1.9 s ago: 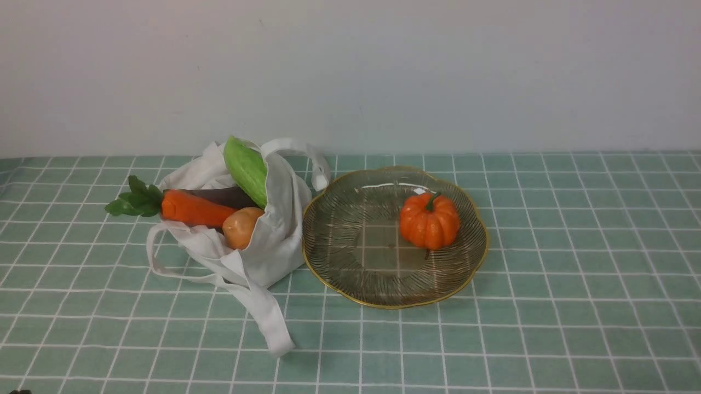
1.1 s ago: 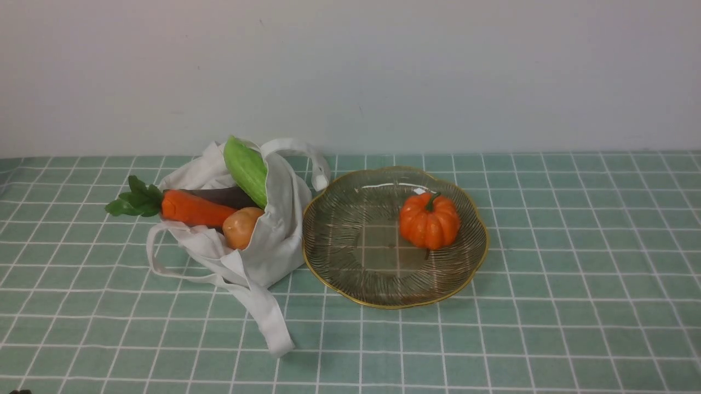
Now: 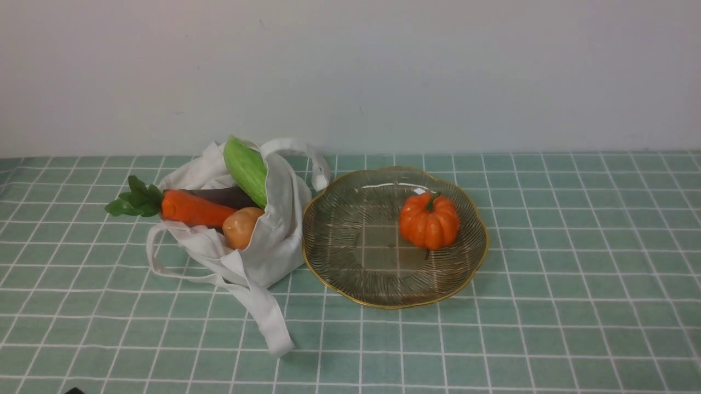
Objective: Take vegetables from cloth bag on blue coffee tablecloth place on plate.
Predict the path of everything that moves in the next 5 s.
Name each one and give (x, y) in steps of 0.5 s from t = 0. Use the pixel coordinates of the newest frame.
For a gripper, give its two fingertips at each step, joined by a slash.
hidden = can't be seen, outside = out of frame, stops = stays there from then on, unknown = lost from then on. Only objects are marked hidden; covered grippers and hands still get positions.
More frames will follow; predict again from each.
orange carrot with green leaves: (177, 206) (177, 206) (177, 206) (177, 206) (177, 206) (177, 206) (177, 206) (176, 208) (177, 213) (173, 210) (164, 183)
robot's left gripper: outside (92, 369)/(92, 369) (104, 284)/(106, 284) (117, 198)/(160, 194) (137, 199)/(167, 198) (118, 114)/(118, 114) (130, 180)/(140, 179) (122, 204)/(170, 194) (145, 210)/(190, 194) (157, 206)/(164, 204) (140, 171)/(140, 171)

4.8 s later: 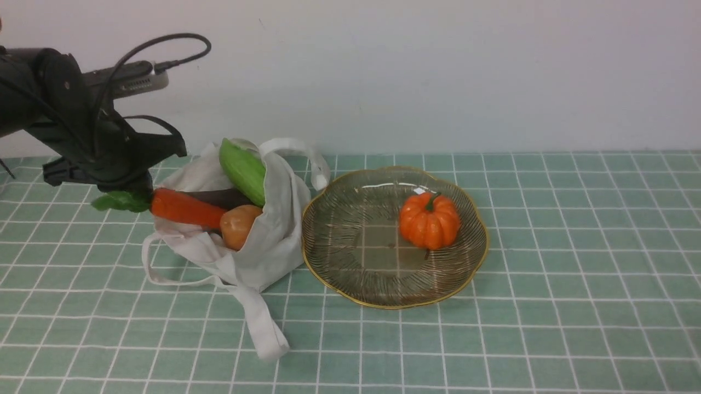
orange carrot with green leaves: (168, 205) (167, 156) (283, 194) (358, 221) (371, 233) (383, 245) stops
robot's left gripper: (148, 187)/(148, 187) (162, 96)/(162, 96) (332, 126)/(332, 126) (371, 185)/(372, 185) (356, 176)/(400, 181) (263, 7)/(295, 14) (92, 156)/(92, 156) (117, 345)/(117, 345) outside (45, 383)/(45, 383) outside

